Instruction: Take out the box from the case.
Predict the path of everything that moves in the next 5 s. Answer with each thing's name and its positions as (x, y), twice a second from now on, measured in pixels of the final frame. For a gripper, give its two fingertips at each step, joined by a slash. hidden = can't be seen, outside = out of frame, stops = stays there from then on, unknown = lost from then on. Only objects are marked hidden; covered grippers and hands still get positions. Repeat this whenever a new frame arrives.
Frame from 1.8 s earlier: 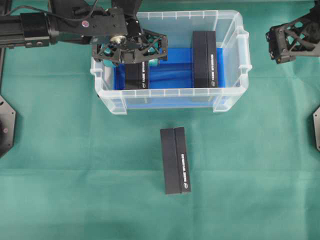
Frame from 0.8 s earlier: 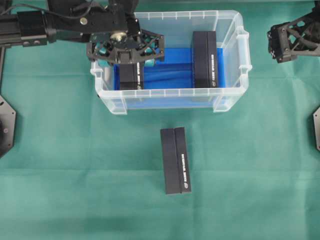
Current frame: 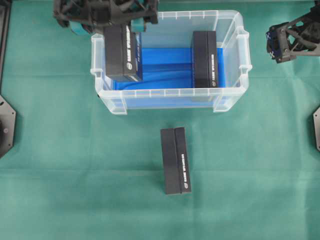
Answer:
black camera box: (123, 43) (118, 35) (117, 34) (117, 33) (117, 32) (119, 49) (119, 92) (113, 138) (110, 155) (113, 159) (114, 162)
left gripper: (100, 35)/(140, 32) (95, 26)/(136, 23) (94, 25)/(135, 22) (94, 24)/(135, 21) (94, 23)/(135, 20) (96, 42)/(138, 40) (96, 90)/(139, 90) (91, 141)/(133, 143) (88, 158)/(130, 161) (92, 160)/(132, 162) (95, 163)/(133, 165)

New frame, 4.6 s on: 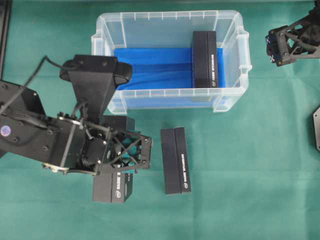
black camera box: (114, 159) (115, 163) (116, 167) (117, 170) stops
left gripper: (93, 160)/(133, 162) (95, 163)/(133, 165) (97, 166)/(132, 168) (97, 170)/(132, 172) (89, 178)/(134, 181) (74, 173)/(128, 177) (58, 165)/(122, 170) (42, 160)/(109, 166) (24, 157)/(84, 162) (4, 155)/(52, 158) (3, 111)/(47, 112)

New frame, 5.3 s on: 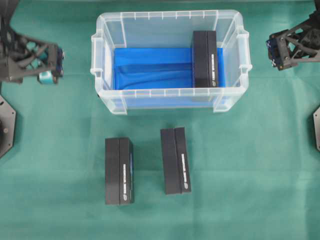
left gripper: (5, 80)/(48, 78) (6, 64)/(46, 61) (6, 52)/(44, 48) (10, 52)/(47, 47) (15, 51)/(50, 47) (18, 51)/(51, 47) (20, 51)/(52, 47) stops
right gripper: (269, 51)/(302, 49) (269, 51)/(303, 49) (269, 51)/(303, 49) (246, 50)/(283, 48) (219, 49)/(260, 47) (201, 49)/(244, 47) (183, 49)/(228, 47) (182, 49)/(227, 47) (181, 51)/(226, 49) stops

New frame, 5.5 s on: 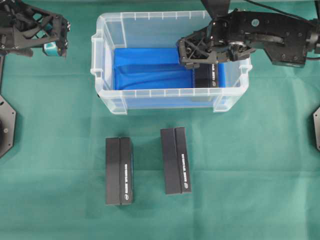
black camera box: (205, 62) (205, 62) (205, 62) (206, 62) (206, 62) (209, 56) (218, 47) (223, 39) (225, 37) (225, 36) (224, 51)
left gripper: (21, 53)/(53, 50) (21, 55)/(52, 52) (20, 57)/(51, 55) stops
right gripper: (181, 55)/(223, 53) (183, 58)/(222, 56) (186, 60)/(220, 59) (189, 61)/(220, 59) (190, 60)/(221, 58) (192, 51)/(225, 50) (199, 39)/(236, 36) (203, 29)/(244, 26) (204, 27)/(245, 24) (204, 27)/(245, 24) (203, 45)/(245, 42)

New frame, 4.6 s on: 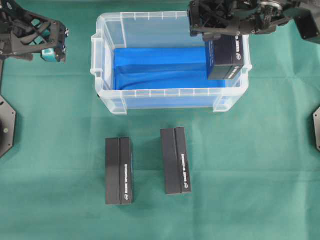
black camera box: (225, 36) (223, 56) (222, 76) (228, 118) (234, 148) (237, 148) (231, 159) (230, 165) stops
right gripper: (205, 26)/(246, 23) (202, 51)/(245, 48) (200, 77)/(244, 74) (206, 128)/(251, 125) (212, 160)/(257, 157) (215, 160)/(260, 157) (211, 169)/(251, 166) (212, 171)/(248, 168) (213, 169)/(247, 166) (212, 168)/(248, 165) (211, 167)/(251, 164)

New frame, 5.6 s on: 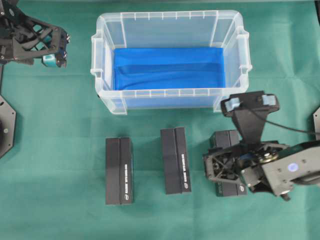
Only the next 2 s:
right gripper: (209, 165)/(254, 163) (224, 156)/(278, 155) (235, 149)/(290, 148) (268, 143)/(311, 142) (279, 113)/(317, 111)

